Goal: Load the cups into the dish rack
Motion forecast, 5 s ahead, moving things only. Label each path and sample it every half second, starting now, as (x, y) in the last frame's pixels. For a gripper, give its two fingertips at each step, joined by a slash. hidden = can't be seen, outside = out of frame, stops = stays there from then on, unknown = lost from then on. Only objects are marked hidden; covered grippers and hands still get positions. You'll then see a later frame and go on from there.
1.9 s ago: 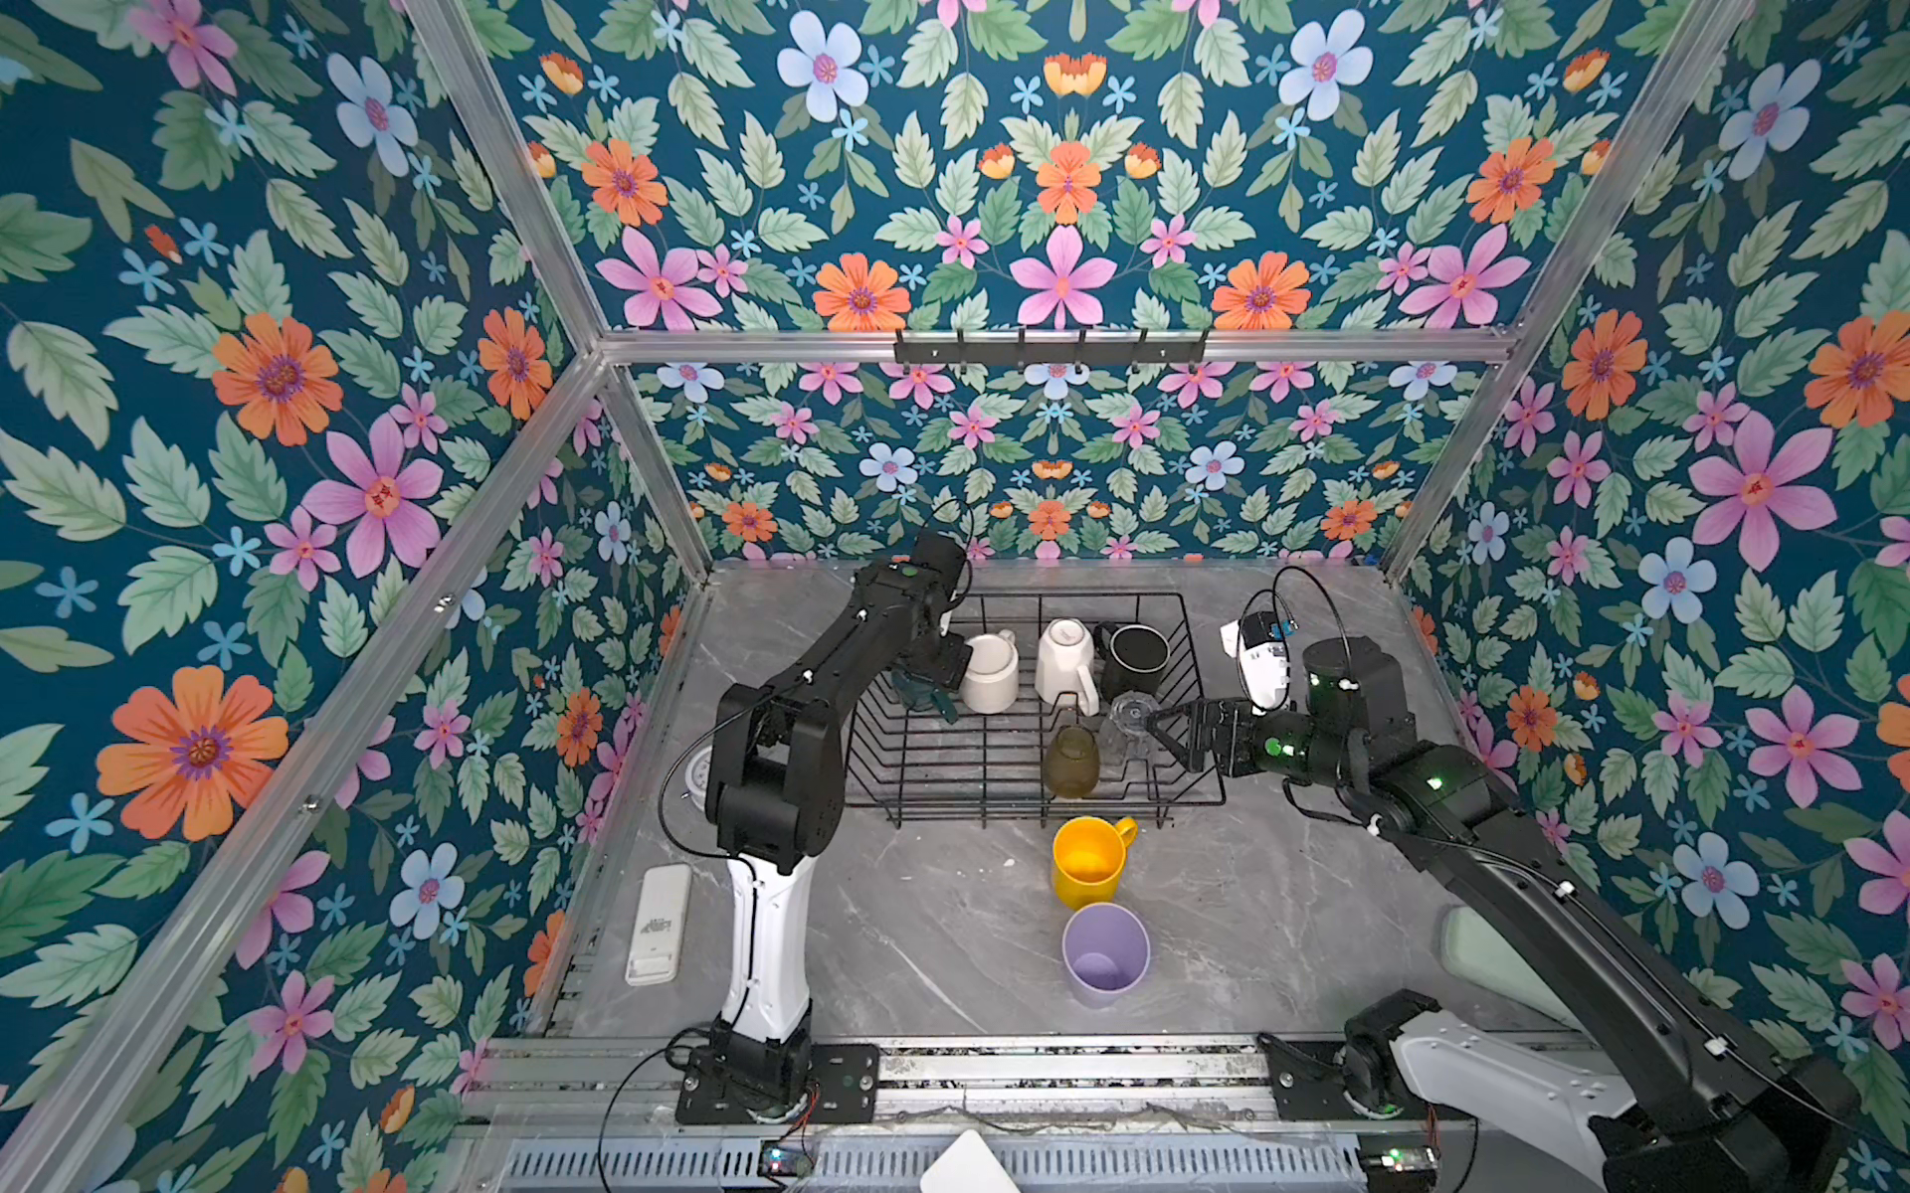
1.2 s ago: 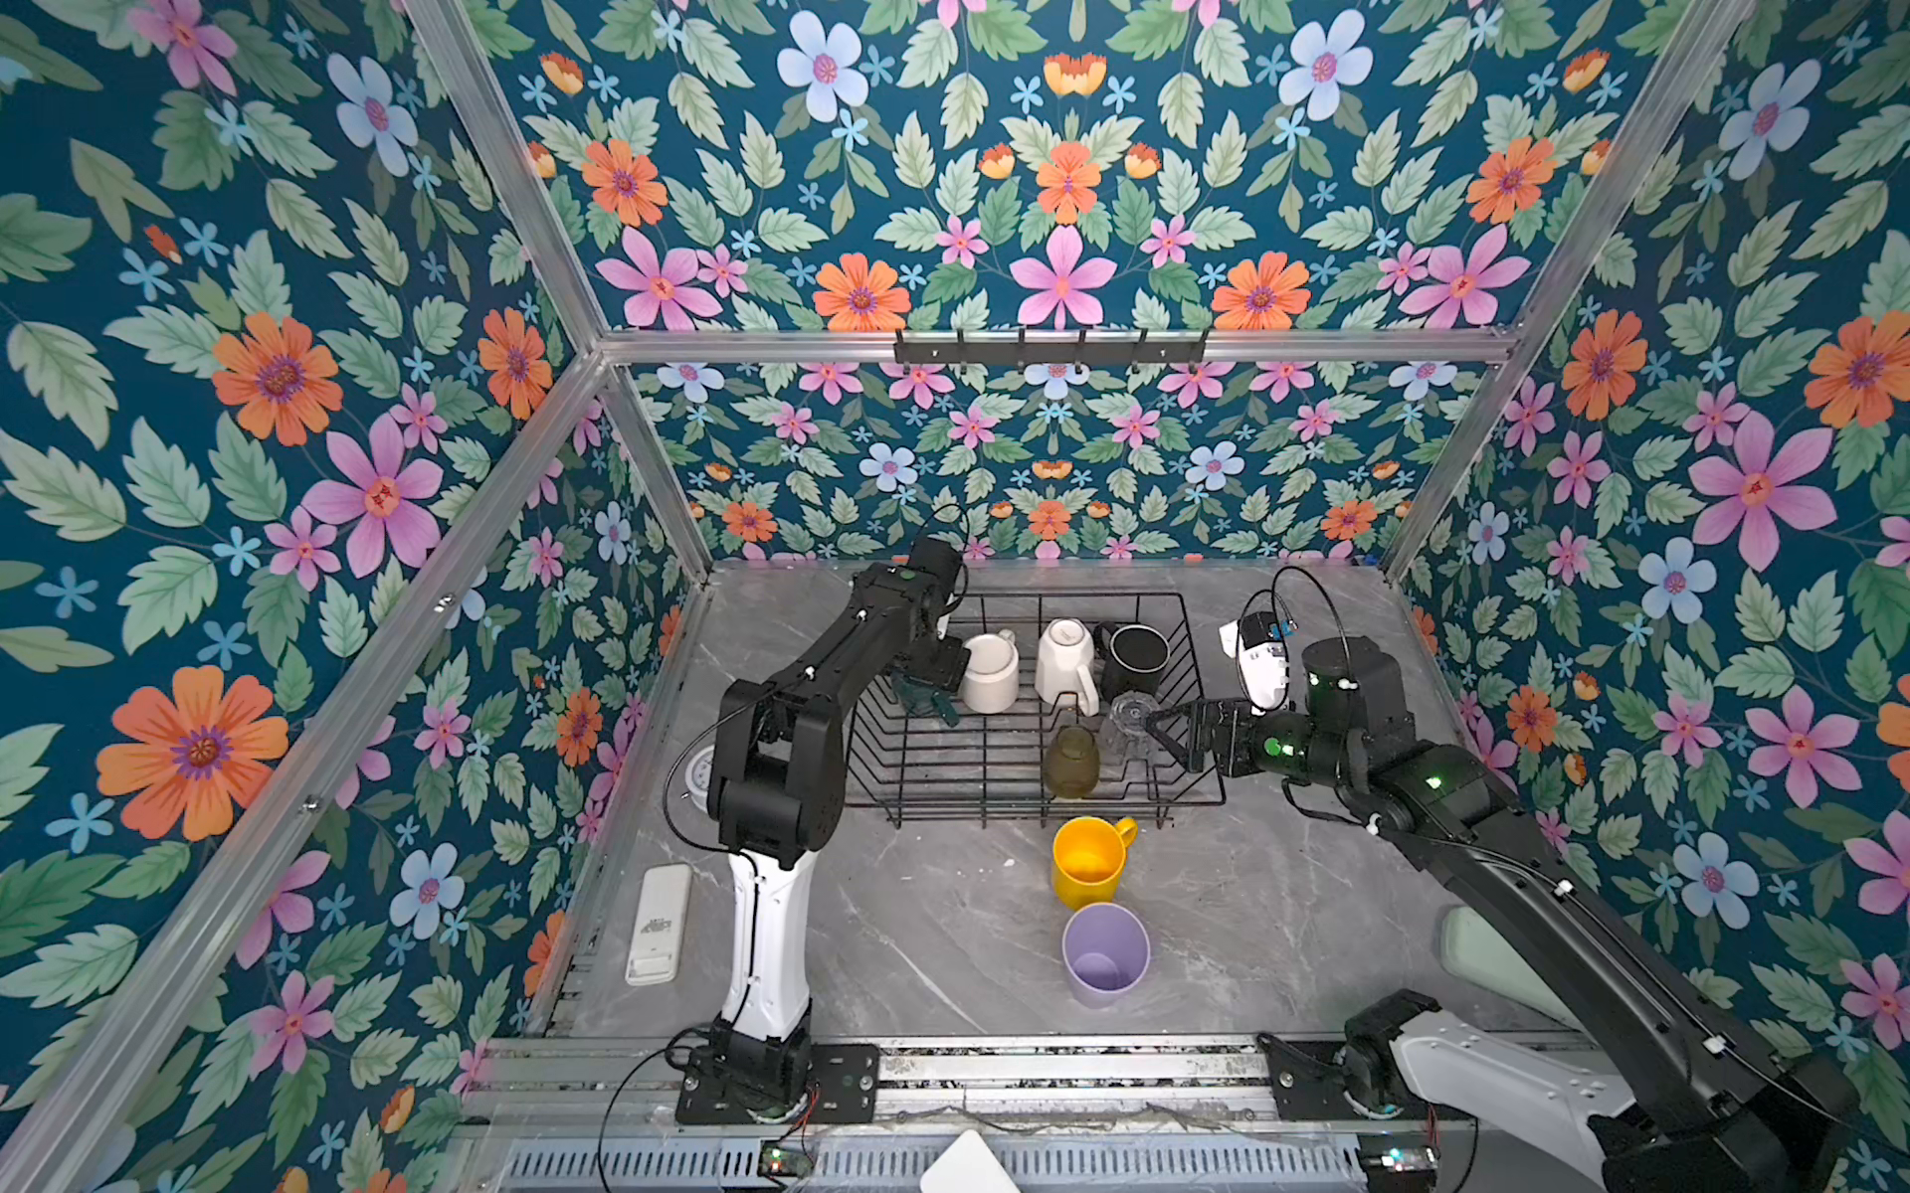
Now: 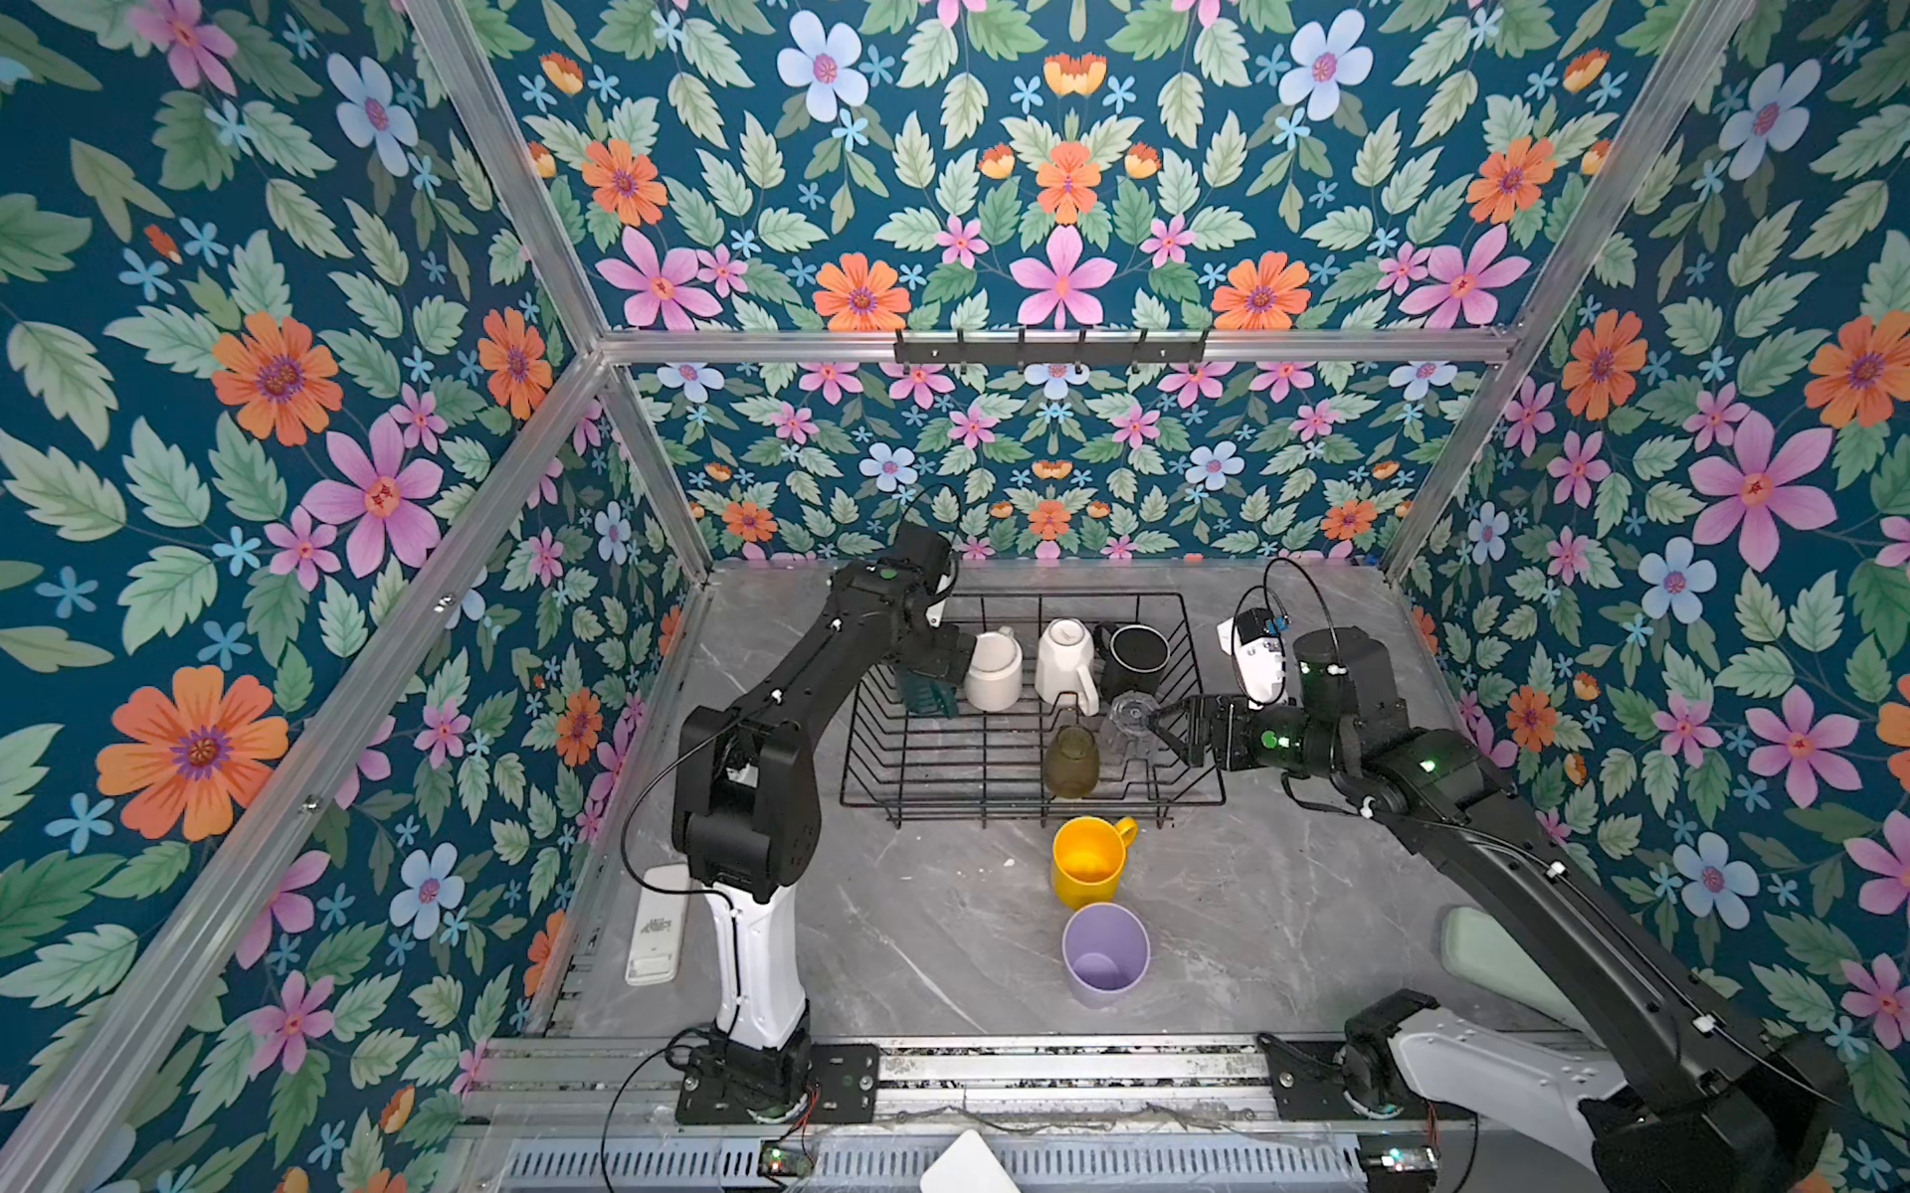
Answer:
purple cup: (1104, 951) (1104, 951) (1104, 951) (1104, 951) (1101, 953) (1093, 939) (1088, 899) (1081, 796) (1071, 732) (1046, 737) (1019, 745)
robot's left gripper: (891, 654)/(958, 671) (860, 612)/(938, 620) (806, 636)/(888, 624) (793, 666)/(872, 646) (794, 672)/(871, 650) (791, 676)/(869, 654) (803, 674)/(878, 659) (915, 679)/(966, 716) (966, 712)/(989, 774) stops
robot's right gripper: (1149, 719)/(1205, 717) (1147, 797)/(1196, 786) (1146, 914)/(1191, 895) (1128, 946)/(1171, 927) (1117, 943)/(1137, 933) (1122, 934)/(1126, 932) (1117, 894)/(1121, 893) (1123, 789)/(1125, 790) (1105, 725)/(1105, 726) (1088, 738)/(1088, 739) (1048, 739)/(1048, 739)

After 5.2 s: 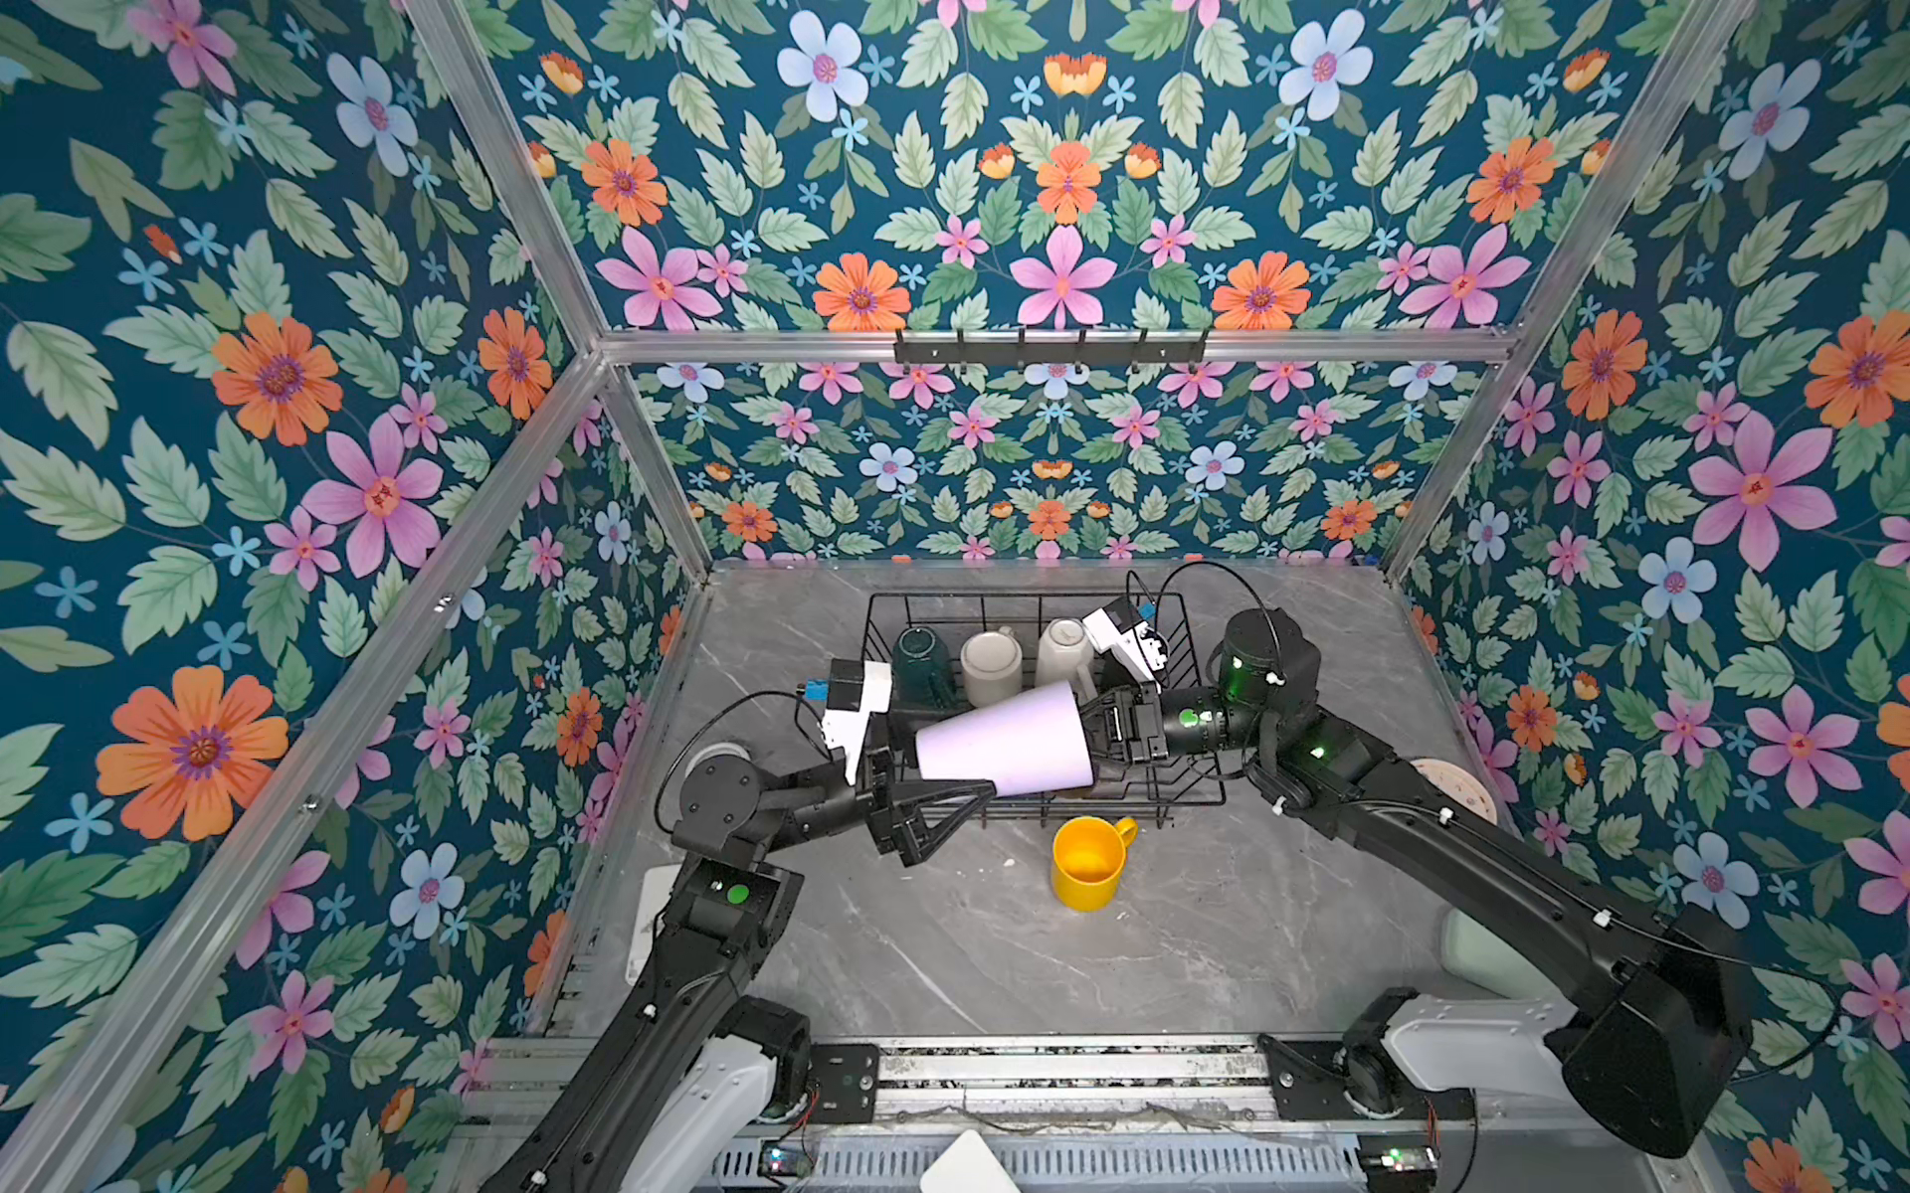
purple cup: (1009, 743) (997, 746) (991, 746) (991, 745) (989, 744) (986, 733) (954, 680) (929, 690) (920, 707) (914, 722) (913, 730)
robot's left gripper: (974, 715)/(991, 781) (977, 712)/(990, 777) (981, 721)/(988, 771) (980, 722)/(987, 766) (976, 720)/(984, 768) (972, 709)/(985, 754) (925, 670)/(965, 689) (888, 689)/(939, 690) (890, 698)/(943, 701) (888, 709)/(940, 717) (891, 720)/(939, 730)
robot's right gripper: (1039, 736)/(1039, 737) (1024, 741)/(1024, 741) (1019, 742)/(1019, 743) (1022, 742)/(1023, 743) (1059, 720)/(1065, 727) (1118, 710)/(1160, 721) (1129, 713)/(1179, 722) stops

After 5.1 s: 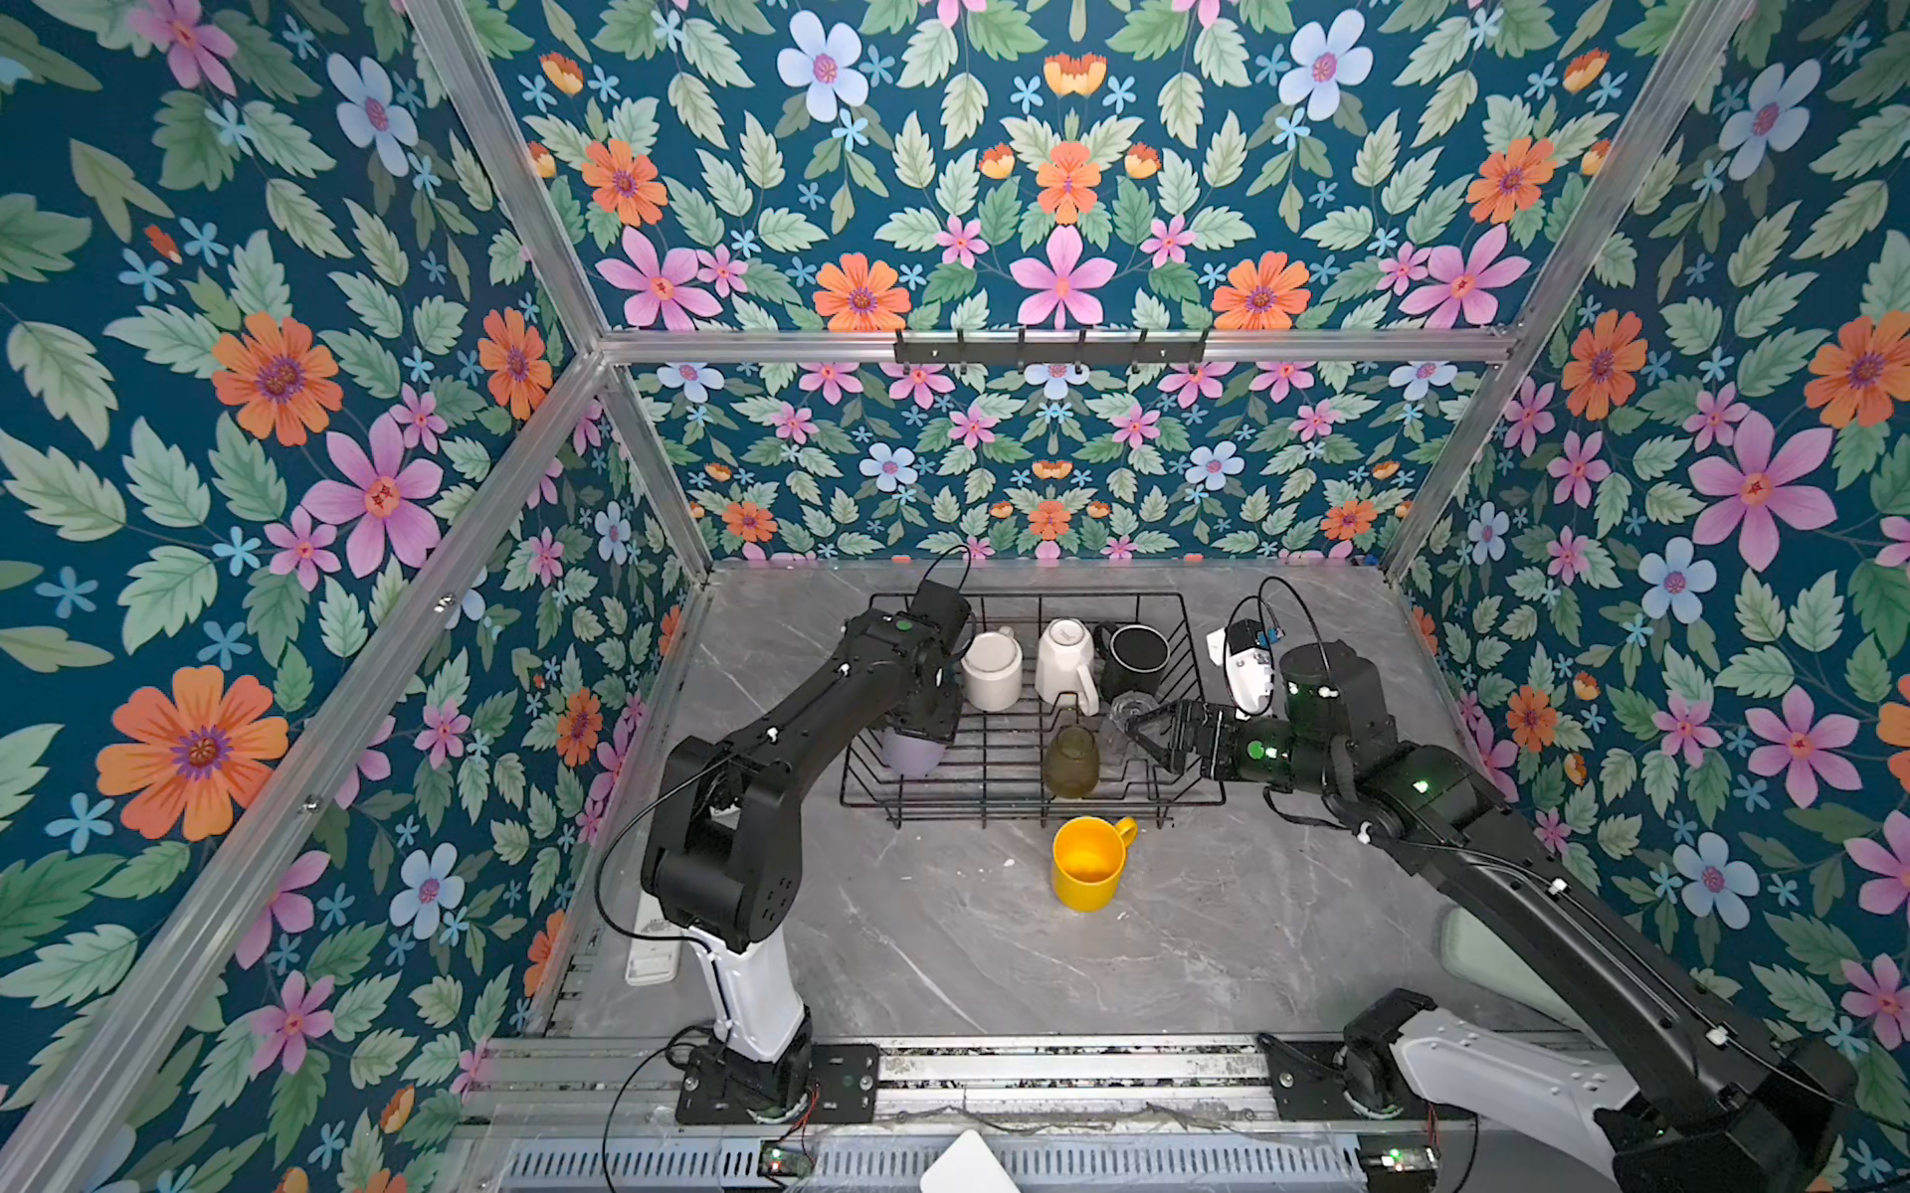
robot's left gripper: (892, 721)/(940, 731) (890, 718)/(940, 727) (893, 721)/(944, 729) (899, 726)/(950, 733) (888, 728)/(956, 736) (881, 706)/(955, 713) (828, 655)/(914, 652) (780, 693)/(866, 681) (768, 694)/(854, 679) stops
robot's right gripper: (1128, 726)/(1182, 733) (1127, 727)/(1182, 733) (1127, 727)/(1181, 733) (1127, 727)/(1181, 734) (1127, 728)/(1181, 735) (1130, 752)/(1187, 754) (1129, 838)/(1181, 831) (1107, 859)/(1150, 854) (1101, 867)/(1137, 863) (1099, 863)/(1125, 860) (1117, 868)/(1123, 867)

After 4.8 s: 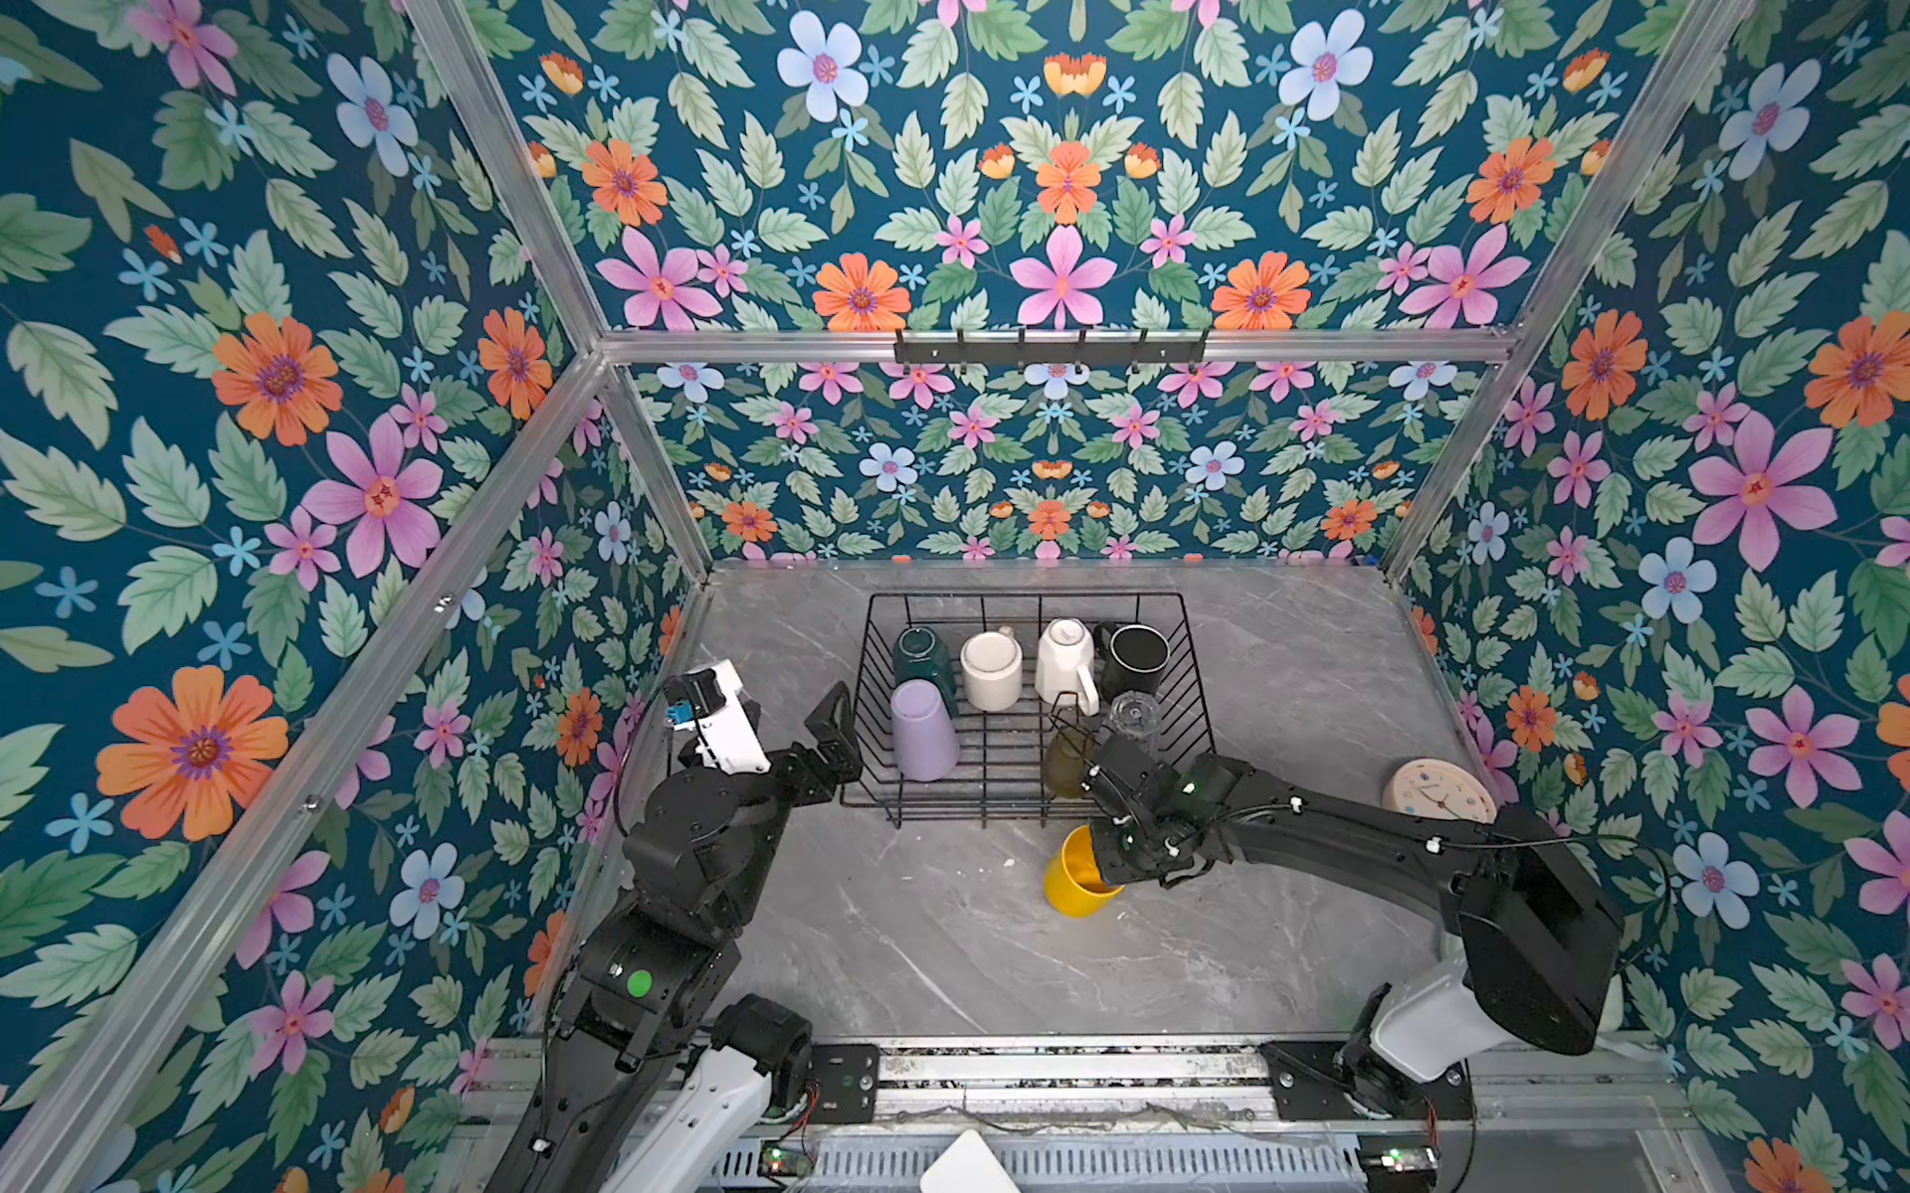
yellow mug: (1086, 868) (1095, 832) (1103, 796) (1092, 750) (1070, 734) (1042, 747) (1024, 749) stops
robot's left gripper: (760, 704)/(846, 687) (759, 708)/(844, 689) (830, 693)/(904, 688) (965, 706)/(1003, 722) (999, 715)/(1016, 741) (1009, 717)/(1017, 747) (1024, 728)/(1029, 760) stops
robot's right gripper: (1111, 865)/(1119, 864) (1120, 858)/(1126, 858) (1133, 797)/(1137, 798) (1124, 741)/(1127, 742) (1088, 725)/(1090, 725) (1056, 740)/(1057, 738) (1041, 737)/(1042, 734) (1026, 740)/(1027, 738) (1025, 736)/(1026, 733) (1025, 740)/(1031, 728) (1055, 730)/(1073, 714)

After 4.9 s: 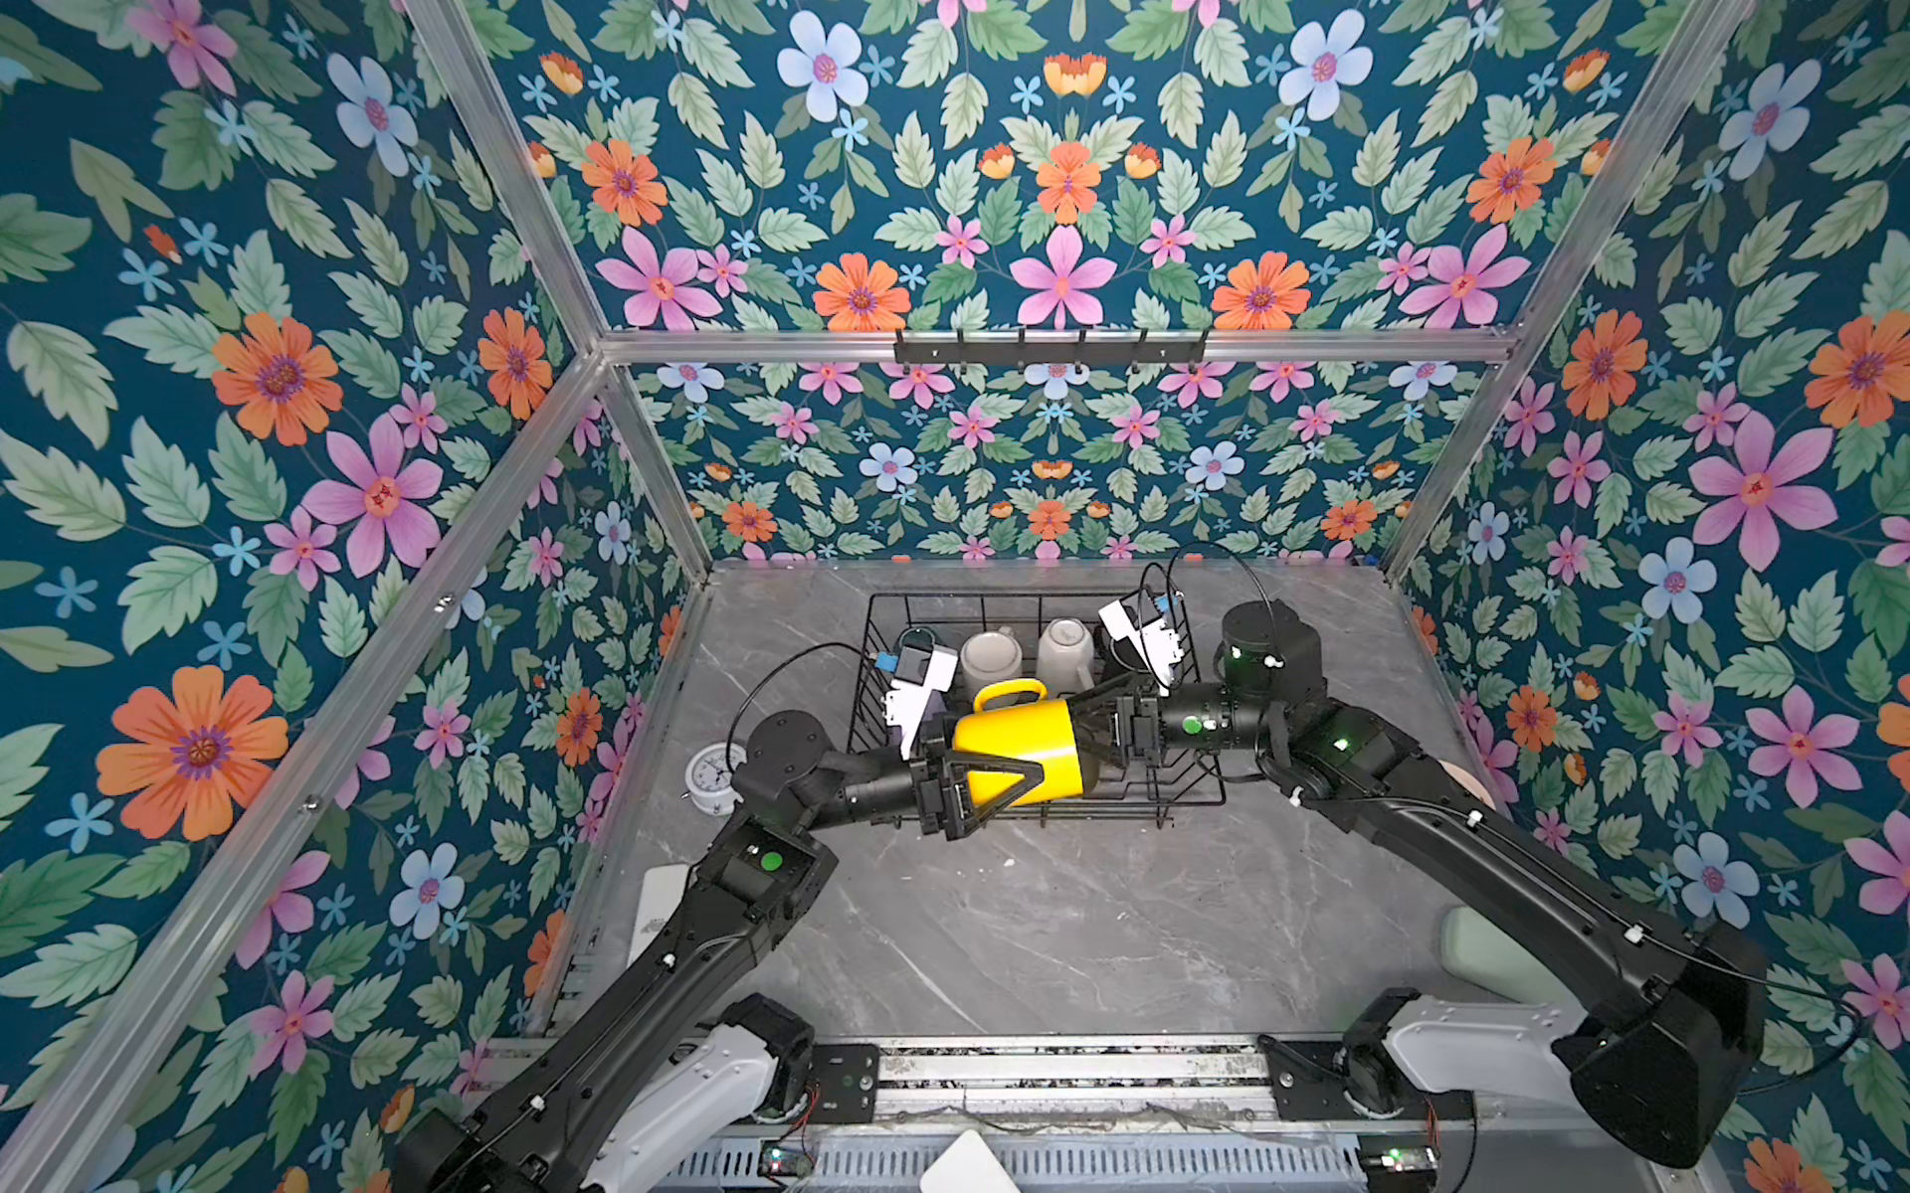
yellow mug: (1015, 746) (1018, 737) (1003, 713) (993, 691) (997, 702) (996, 719) (1000, 731) stops
robot's left gripper: (1029, 735)/(1041, 768) (1022, 719)/(1041, 753) (993, 705)/(1033, 729) (962, 685)/(1020, 695) (966, 693)/(1031, 709) (964, 704)/(1026, 727) (974, 718)/(1032, 743) (976, 732)/(1031, 758) stops
robot's right gripper: (1045, 726)/(1060, 709) (1096, 716)/(1132, 702) (1133, 702)/(1187, 689) (1146, 701)/(1206, 696) (1150, 706)/(1212, 702) (1152, 709)/(1214, 707) stops

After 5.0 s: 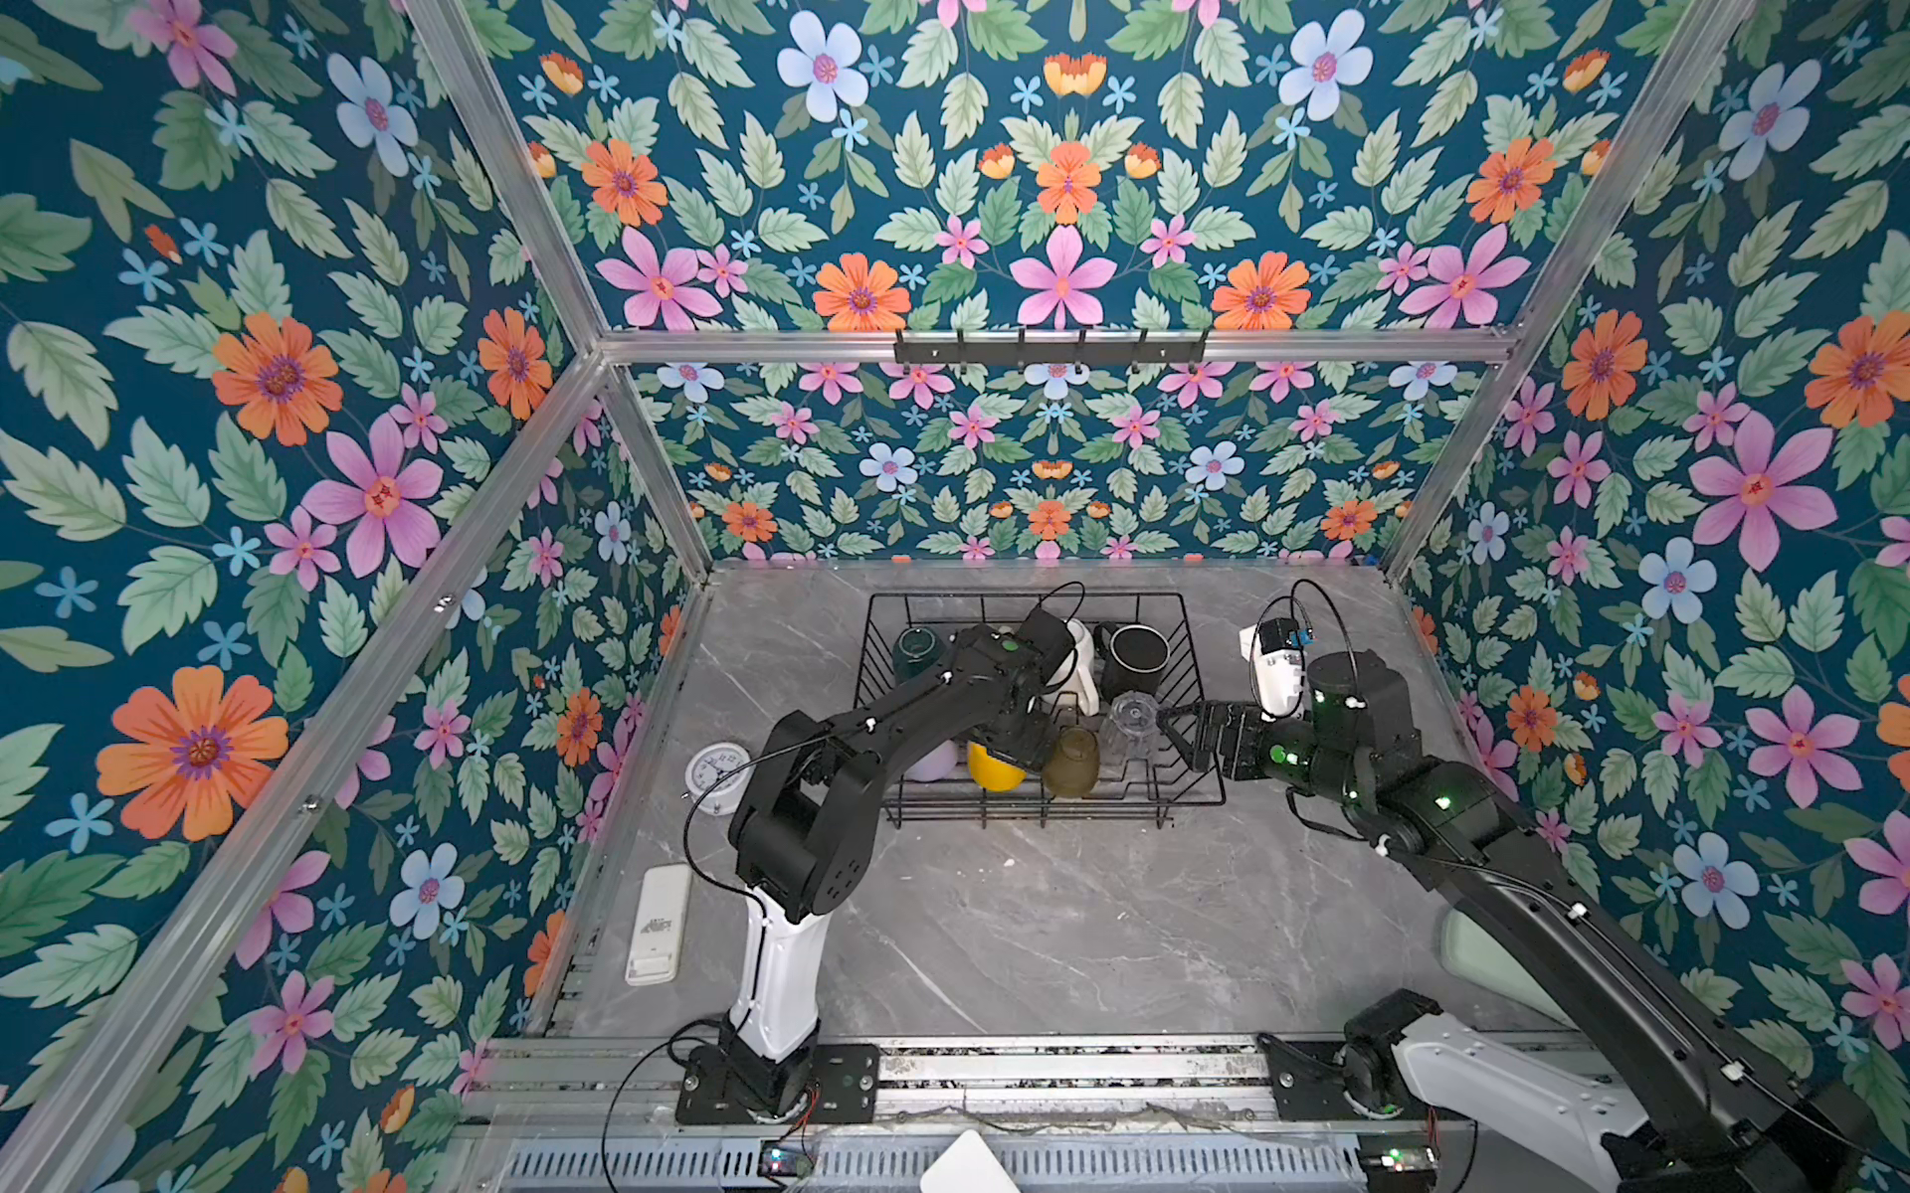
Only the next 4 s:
robot's left gripper: (970, 738)/(1028, 761) (967, 736)/(1029, 761) (963, 729)/(1029, 756) (944, 685)/(1015, 706) (924, 610)/(1006, 624) (751, 664)/(844, 654) (692, 779)/(771, 748) (725, 761)/(799, 738) (730, 750)/(803, 732)
robot's right gripper: (1159, 717)/(1220, 717) (1159, 718)/(1220, 718) (1157, 717)/(1217, 718) (1157, 712)/(1217, 713) (1171, 700)/(1233, 701) (1242, 718)/(1317, 728) (1284, 737)/(1361, 751) (1269, 733)/(1344, 739) (1264, 728)/(1339, 732)

